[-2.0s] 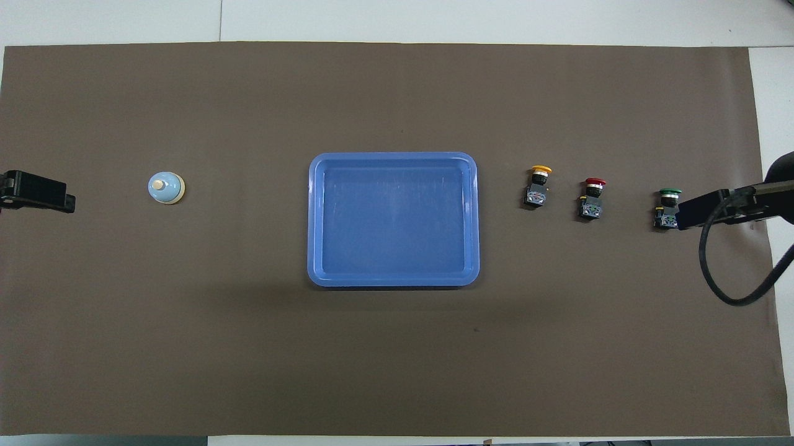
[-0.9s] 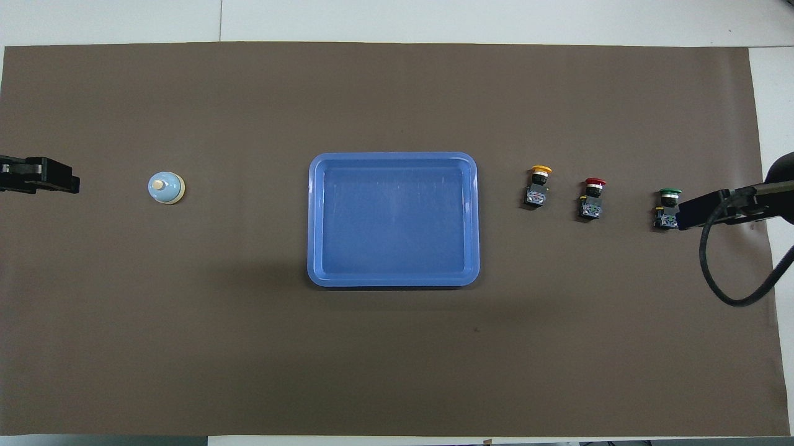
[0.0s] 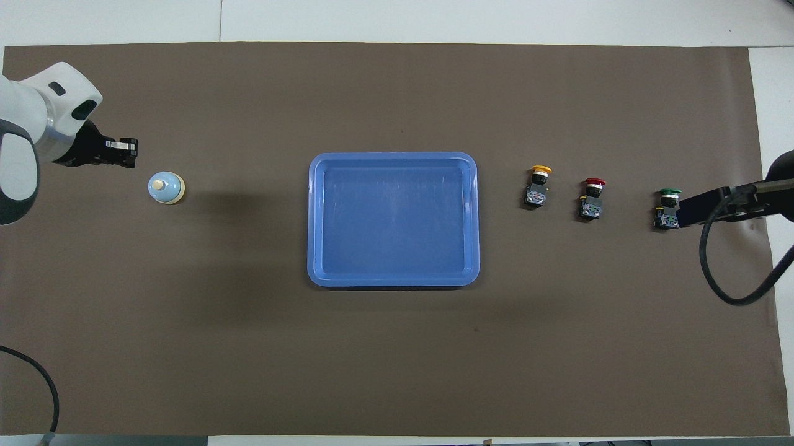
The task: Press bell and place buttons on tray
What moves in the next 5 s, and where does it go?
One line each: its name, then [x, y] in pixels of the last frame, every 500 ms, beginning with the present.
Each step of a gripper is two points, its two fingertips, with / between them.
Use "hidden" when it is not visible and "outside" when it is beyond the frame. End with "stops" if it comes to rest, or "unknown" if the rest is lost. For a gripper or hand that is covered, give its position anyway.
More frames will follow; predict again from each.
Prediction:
robot's left gripper: [137, 168]/[136, 168] [141, 175]/[141, 175] [150, 178]/[150, 178] [154, 180]/[154, 180] [109, 170]/[94, 171] [35, 205]/outside [56, 206]/outside [65, 207]/outside [65, 212]/outside [61, 215]/outside [10, 229]/outside
robot's right gripper: [755, 210]/[684, 218] [755, 210]/[683, 218] [755, 210]/[683, 218] [754, 210]/[683, 218] [756, 210]/[684, 219] [756, 210]/[684, 219] [760, 211]/[688, 219] [771, 213]/[700, 219] [713, 201]/[649, 206] [609, 182]/[557, 178] [561, 174]/[516, 167]

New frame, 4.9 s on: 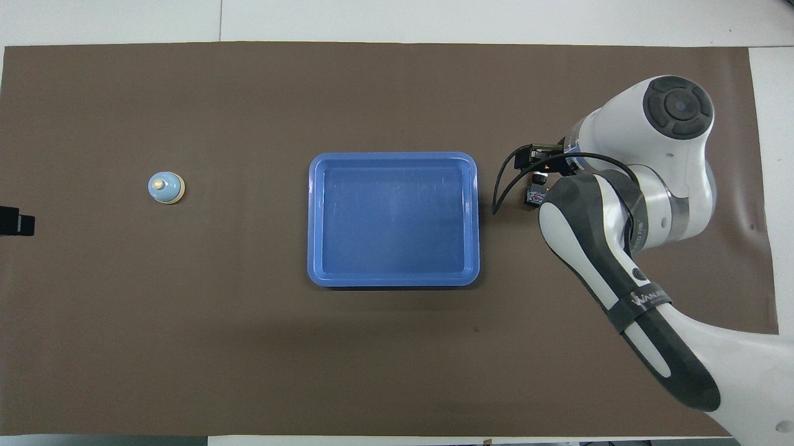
yellow-capped push button: [538, 187] [538, 187] [538, 187] [537, 186] [535, 183] [522, 170] [456, 189] [428, 214] stops
robot's right gripper: [568, 174]/[521, 168] [557, 178]/[513, 170] [556, 188]/[514, 180] [553, 195]/[515, 187] [542, 193]/[524, 189] [534, 177]/[514, 174] [459, 201]/[439, 199] [445, 218]/[427, 216] [453, 224]/[416, 219] [538, 198]/[491, 184] [618, 194]/[571, 184]

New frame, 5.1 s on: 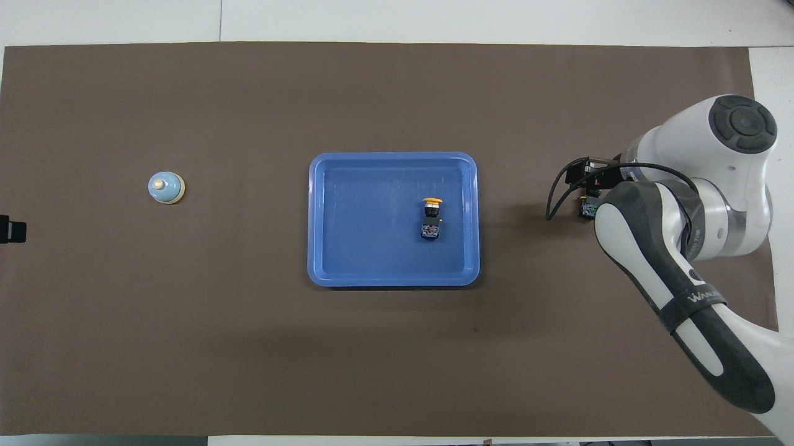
red-capped push button: [592, 199] [592, 199] [592, 199] [590, 197] [565, 187] [468, 188] [393, 209] hidden hidden [381, 221] [381, 221]
robot's right gripper: [623, 195]/[577, 186] [621, 198]/[577, 190] [611, 202]/[571, 194] [597, 202]/[578, 198] [584, 187]/[564, 185] [473, 201]/[450, 199] [406, 214]/[386, 211] [391, 219]/[372, 217] [394, 223]/[363, 217] [471, 193]/[423, 180] [624, 171]/[572, 162]

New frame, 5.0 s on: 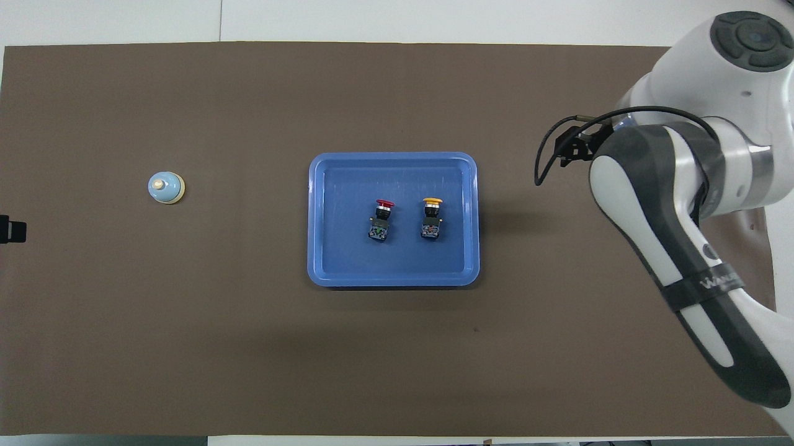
green-capped push button: hidden [667, 209] [667, 209] [667, 209] [666, 208] [659, 200] [564, 183] hidden hidden hidden hidden
robot's right gripper: [611, 171]/[558, 161] [685, 187]/[637, 185] [704, 207]/[658, 202] [695, 217]/[651, 212] [682, 222]/[656, 219] [668, 212]/[649, 211] [576, 189]/[553, 187] [461, 224]/[439, 223] [380, 241]/[359, 240] [357, 232]/[338, 232] [354, 249]/[335, 251]

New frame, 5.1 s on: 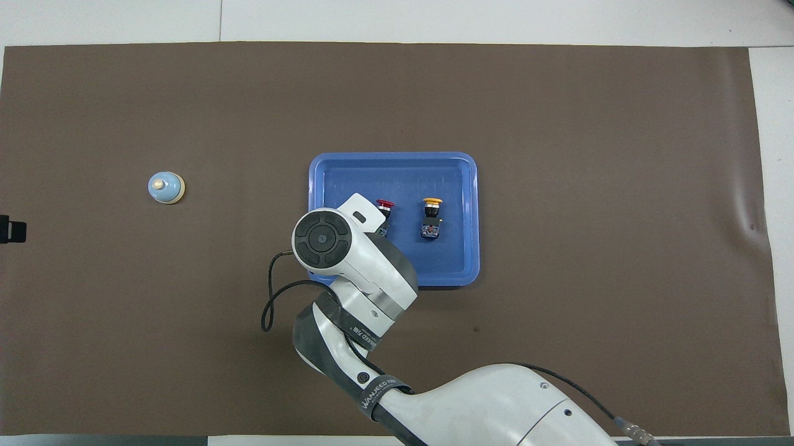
robot's left gripper: [13, 231]/outside [13, 231]/outside [28, 246]/outside [88, 204]/[87, 204] [126, 180]/[125, 180] [136, 182]/[136, 182] [147, 178]/[147, 178] [153, 176]/[152, 176] [149, 179]/[149, 179] [94, 184]/[85, 185] [75, 210]/[20, 216]
robot's right gripper: [357, 249]/[331, 251] [383, 235]/[337, 231] [483, 186]/[431, 171] [606, 180]/[542, 171] [749, 209]/[675, 208] [791, 217]/[716, 221] stops

